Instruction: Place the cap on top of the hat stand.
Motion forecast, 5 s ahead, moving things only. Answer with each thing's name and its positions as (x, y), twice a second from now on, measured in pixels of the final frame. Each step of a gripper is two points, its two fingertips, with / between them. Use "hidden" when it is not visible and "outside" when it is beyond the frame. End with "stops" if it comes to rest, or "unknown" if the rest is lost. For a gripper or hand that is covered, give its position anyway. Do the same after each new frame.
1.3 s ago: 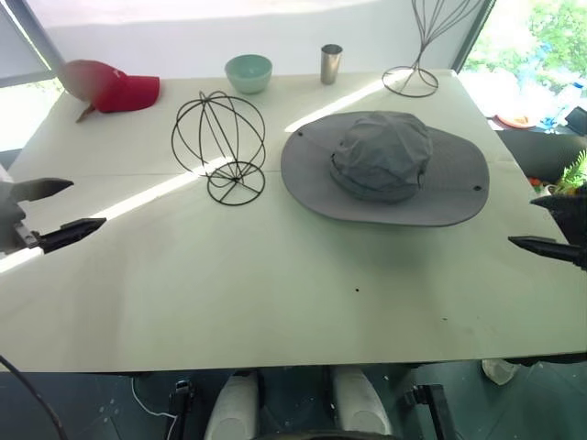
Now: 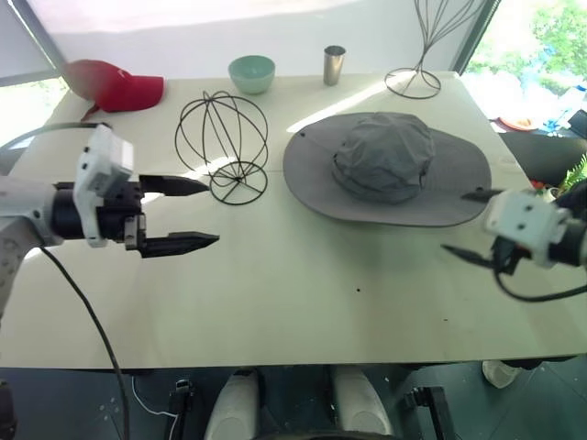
gray wide-brimmed hat: (385, 169) (379, 164) (371, 157) (354, 102) (254, 39) (172, 87) (182, 129) (183, 129) (187, 125) (195, 128) (198, 137)
left gripper: (210, 188)/(220, 237) (220, 189)/(231, 236) (223, 186)/(235, 233) (195, 166)/(215, 209) (103, 140)/(137, 173) (14, 142)/(52, 167) (0, 144)/(40, 170) (4, 140)/(50, 166) (5, 138)/(53, 163) (7, 137)/(54, 162) (11, 137)/(58, 162)
right gripper: (460, 196)/(440, 246) (422, 204)/(402, 240) (395, 194)/(374, 217) (374, 129)/(368, 139) (303, 66)/(305, 72) (253, 131)/(255, 136) (259, 171)/(262, 176) (261, 174)/(264, 178) (264, 158)/(267, 162) (267, 149)/(270, 154) (269, 157)/(271, 162)

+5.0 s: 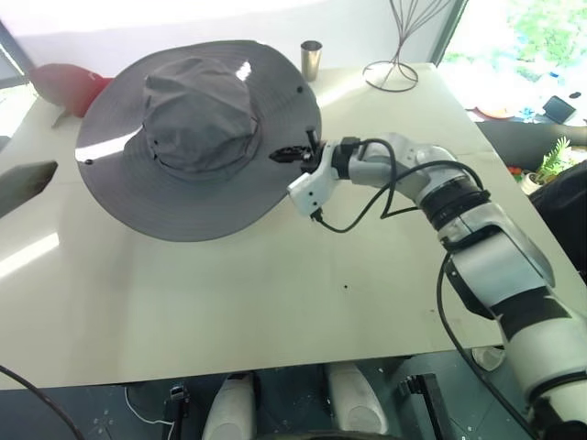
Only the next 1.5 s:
gray wide-brimmed hat: (198, 137) (209, 145) (204, 150) (197, 153)
right gripper: (269, 157)/(271, 162) (265, 125)/(273, 163) (272, 158)/(278, 171) (268, 160)/(272, 168)

